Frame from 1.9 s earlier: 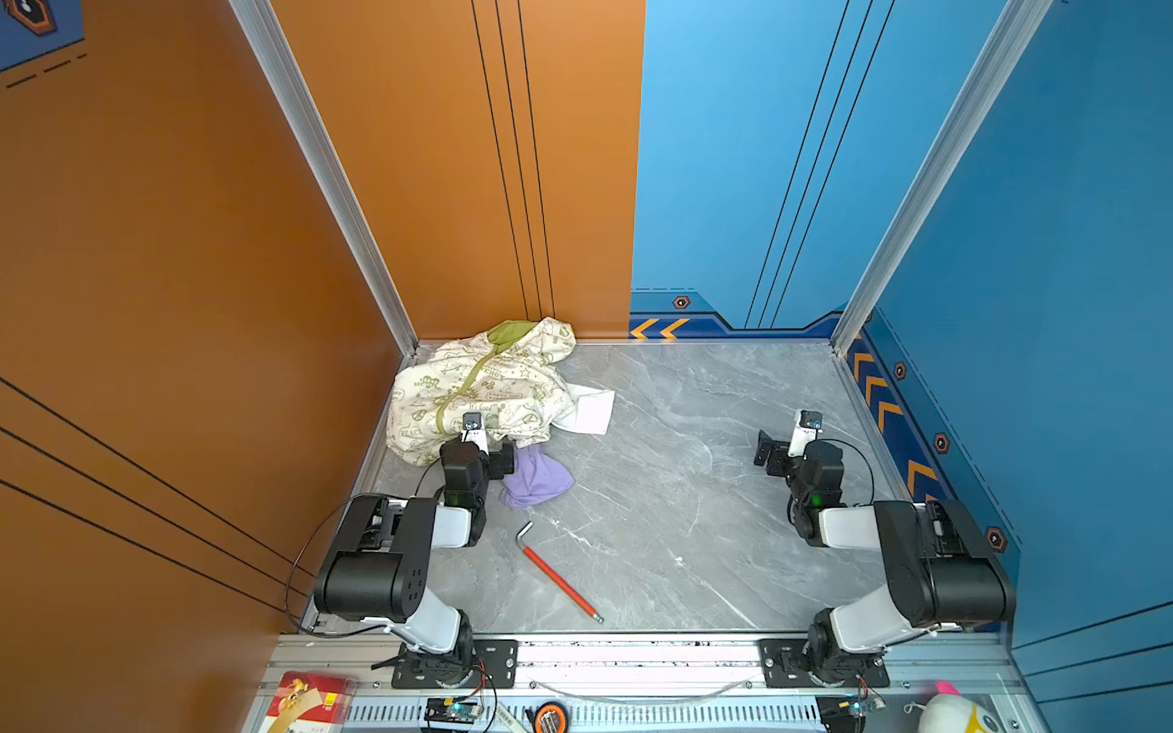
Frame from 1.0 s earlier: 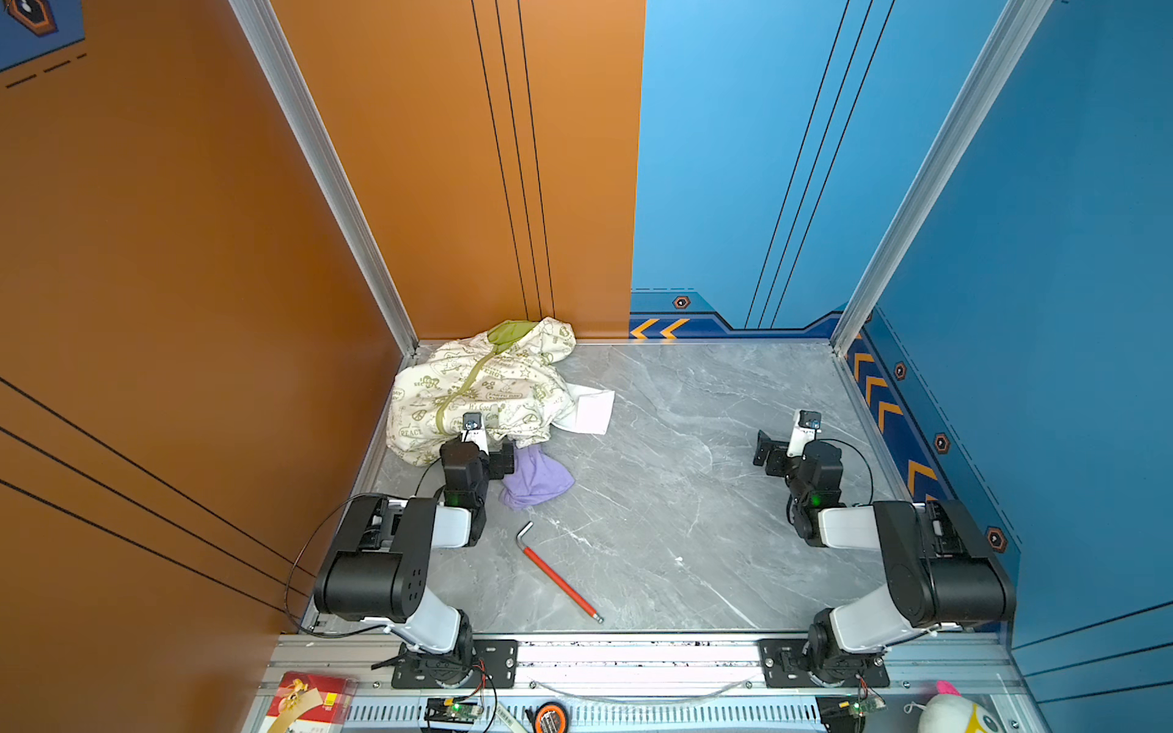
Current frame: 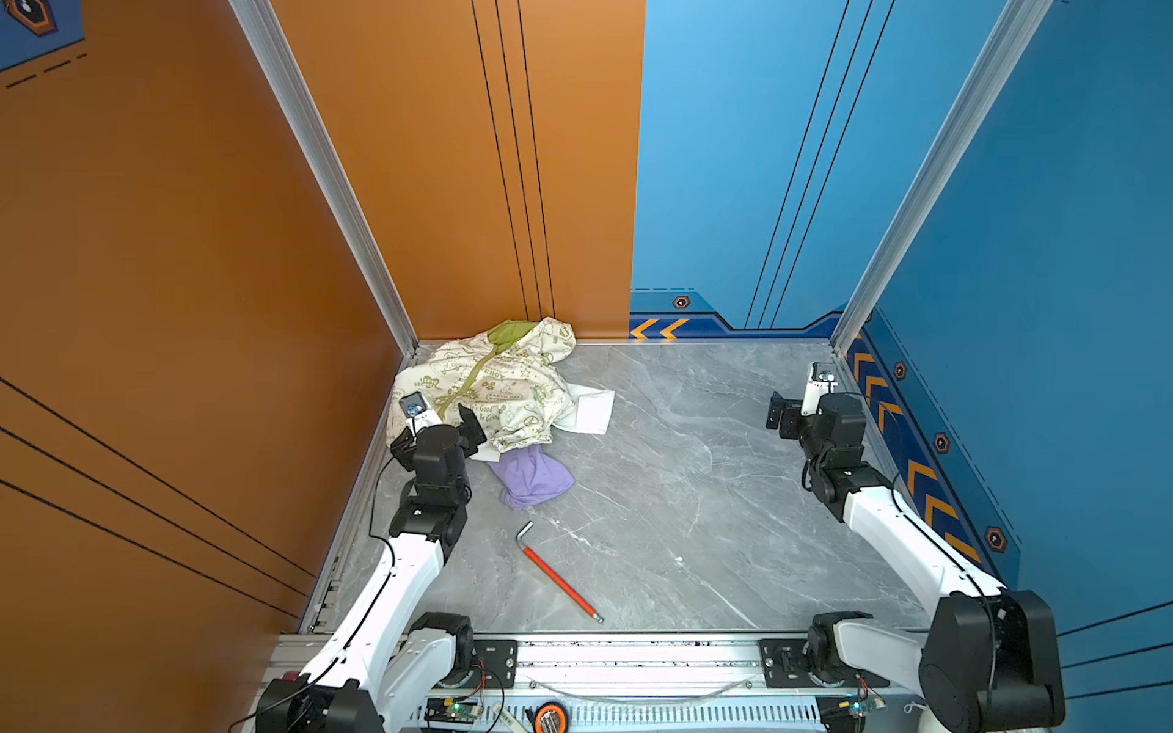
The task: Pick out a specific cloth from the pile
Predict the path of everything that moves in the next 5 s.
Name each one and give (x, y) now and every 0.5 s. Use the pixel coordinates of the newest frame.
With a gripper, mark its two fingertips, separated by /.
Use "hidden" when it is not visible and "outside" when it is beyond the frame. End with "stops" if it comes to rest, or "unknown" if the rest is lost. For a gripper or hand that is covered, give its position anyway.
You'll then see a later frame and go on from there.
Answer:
purple cloth: (526, 469) (526, 469) (526, 469) (526, 469) (526, 469) (525, 464) (519, 447) (509, 420) (497, 402) (487, 394) (480, 390)
cream and green patterned cloth: (480, 388) (480, 388) (480, 388) (480, 388) (480, 388) (480, 388) (481, 383) (485, 374) (490, 368) (497, 365) (505, 364)
white cloth: (524, 410) (524, 410) (524, 410) (524, 410) (524, 410) (524, 410) (523, 408) (520, 405) (516, 402) (509, 401) (503, 400)
robot's left gripper: (410, 428)/(458, 406) (431, 467)/(472, 442) (481, 502)/(508, 475) (503, 514)/(517, 491) (514, 504)/(520, 490) (519, 481)/(519, 481) (517, 429)/(517, 429) (505, 389)/(506, 389) (492, 354)/(492, 354) (480, 335)/(480, 335) (472, 317)/(473, 317)
robot's right gripper: (775, 395)/(826, 398) (768, 411)/(820, 406) (738, 419)/(785, 415) (718, 422)/(764, 415) (710, 420)/(755, 413) stops

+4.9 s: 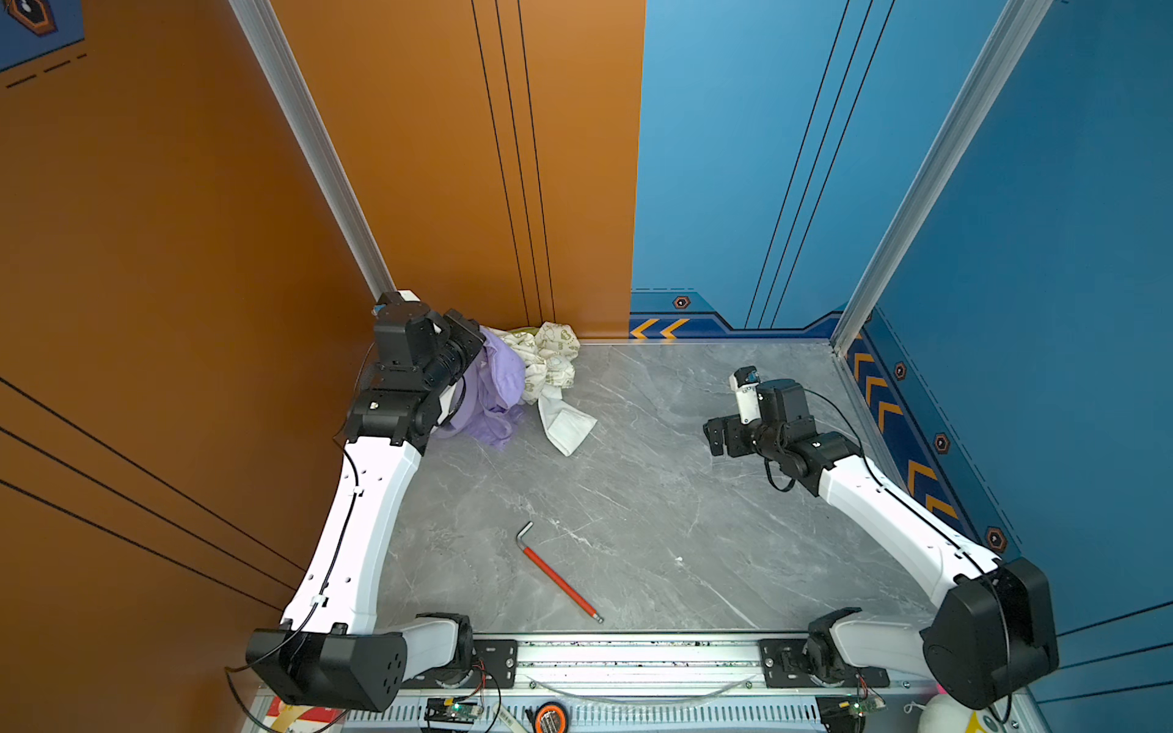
purple cloth: (480, 390) (481, 389) (485, 390) (515, 416) (536, 431) (543, 434) (543, 434) (543, 434) (544, 434) (539, 433) (510, 431)
cream and green patterned cloth: (502, 365) (524, 362) (539, 358) stops
white cloth: (504, 401) (494, 393) (483, 381) (473, 374) stops
robot's left gripper: (474, 321)/(474, 321) (461, 286)/(461, 285) (467, 266)/(467, 265) (552, 327)/(563, 320) (534, 356)/(582, 351) (463, 423)/(493, 402) (465, 466)/(477, 441) (479, 468)/(485, 444) (488, 451)/(488, 451) (481, 408)/(481, 408) (467, 359)/(467, 359)

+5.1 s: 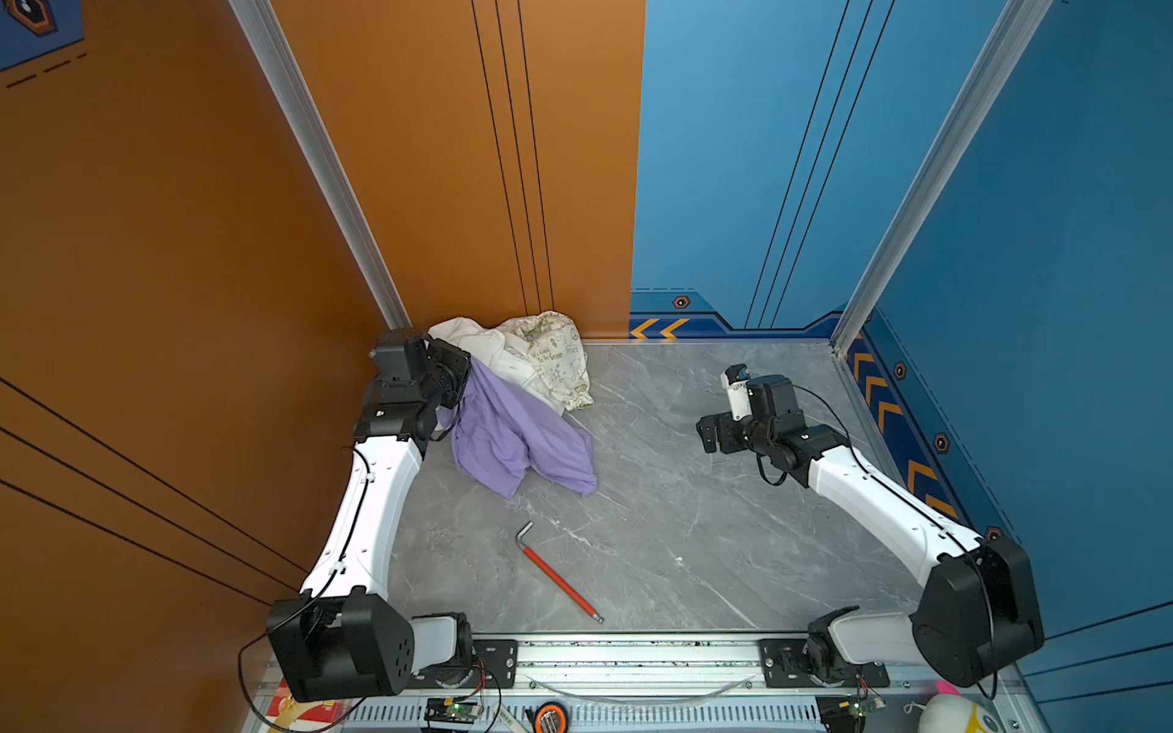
purple cloth: (506, 431) (499, 379) (589, 405) (654, 425) (654, 425) (654, 425) (666, 417) (743, 375) (748, 369) (753, 386) (758, 404)
robot's left gripper: (466, 352)/(466, 351) (498, 287)/(498, 287) (622, 325)/(622, 325) (654, 397)/(698, 400) (597, 406)/(643, 408) (575, 398)/(621, 390) (565, 394)/(610, 383) (567, 392)/(612, 381) stops
robot's right gripper: (698, 427)/(741, 418) (701, 424)/(745, 415) (748, 403)/(795, 406) (766, 402)/(810, 416) (711, 403)/(746, 413) (688, 396)/(706, 407) (709, 389)/(710, 390) (780, 266)/(781, 267) (778, 263)/(779, 264) (803, 399)/(804, 400) (798, 468)/(801, 472)

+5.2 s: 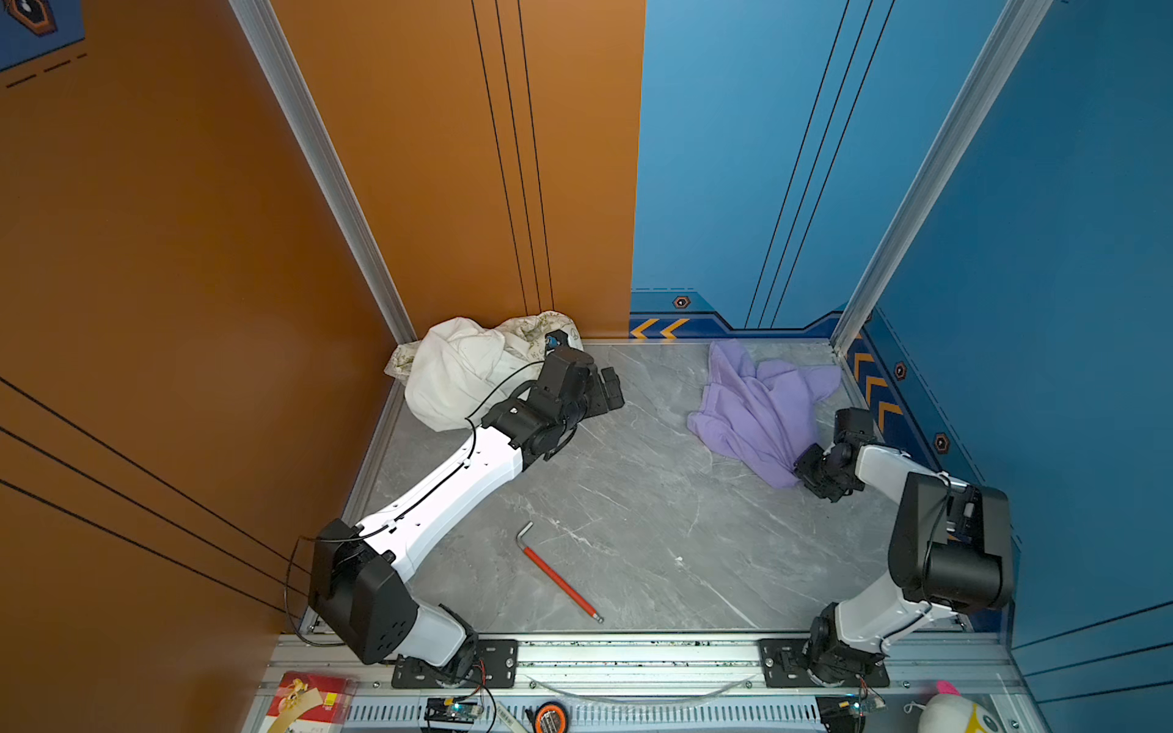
robot's left gripper: (574, 389)/(618, 376) (570, 389)/(614, 376) (555, 389)/(598, 375) (539, 393)/(582, 378) (515, 398)/(558, 382) (473, 412)/(520, 403) (456, 441)/(501, 436) (451, 438)/(495, 434) (461, 437)/(503, 435) (461, 434)/(504, 433) unknown
robot's right gripper: (795, 473)/(806, 484) (823, 407)/(849, 432) (762, 390)/(796, 413) (745, 447)/(781, 470) (742, 453)/(779, 477) (780, 397)/(822, 420) (783, 429)/(830, 443) (770, 435)/(816, 444) stops

